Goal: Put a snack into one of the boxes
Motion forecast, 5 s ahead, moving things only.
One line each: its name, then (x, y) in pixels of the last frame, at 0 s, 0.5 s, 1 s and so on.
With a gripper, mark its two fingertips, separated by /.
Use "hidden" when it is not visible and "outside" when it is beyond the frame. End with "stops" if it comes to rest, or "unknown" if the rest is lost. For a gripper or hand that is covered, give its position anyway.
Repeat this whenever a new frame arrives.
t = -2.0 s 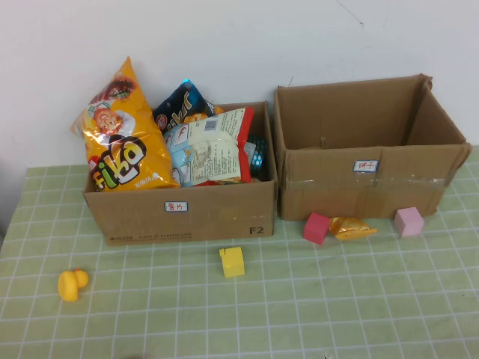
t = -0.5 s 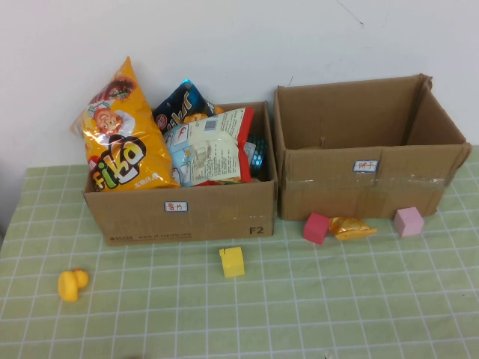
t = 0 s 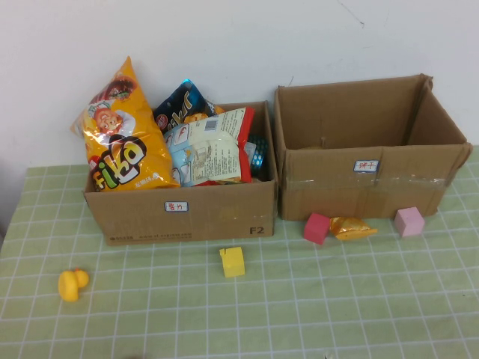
small orange snack packet: (351, 228) (351, 228) (351, 228) (351, 228) (351, 228) (351, 228) (351, 228) (350, 229) (347, 237) (345, 258) (347, 264)
robot's right gripper: outside outside outside (470, 206)/outside (400, 210)/(436, 212) (360, 212)/(392, 214) (355, 229)/(386, 232) (346, 223)/(376, 225) (353, 237)/(369, 238) (352, 227)/(352, 227) (350, 204)/(354, 203)

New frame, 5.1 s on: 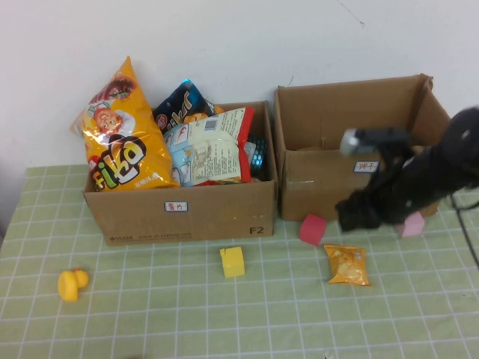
small orange snack packet: (347, 265) (344, 259) (337, 249) (366, 99) (366, 99) (357, 146) (356, 156) stops
robot's right gripper: (344, 224)/(356, 222) (333, 272)/(364, 270) (337, 269)/(354, 269) (363, 101)/(383, 95) (351, 105)/(385, 97) (358, 56)/(359, 55) (473, 110)/(473, 110) outside outside outside outside

